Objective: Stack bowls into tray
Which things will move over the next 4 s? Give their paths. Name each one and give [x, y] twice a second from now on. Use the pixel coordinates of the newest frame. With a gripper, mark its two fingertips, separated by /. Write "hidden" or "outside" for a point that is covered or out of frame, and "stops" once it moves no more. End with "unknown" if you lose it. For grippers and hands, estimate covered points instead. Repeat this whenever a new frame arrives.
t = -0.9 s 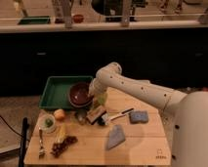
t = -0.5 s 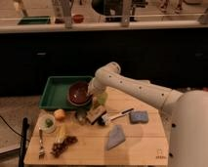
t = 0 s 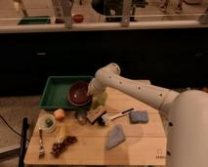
dark brown bowl: [80, 94] [78, 93] [73, 92] [69, 91] [68, 90] [67, 91] [65, 91] [66, 93] [69, 94]
robot's right gripper: [91, 97]/[88, 97] [89, 97]/[88, 96] [83, 95]/[82, 95] [80, 94]/[79, 94] [78, 94]/[77, 93] [77, 94]/[76, 94] [78, 95]/[70, 94] [83, 96]/[65, 92] [85, 95]/[66, 91]

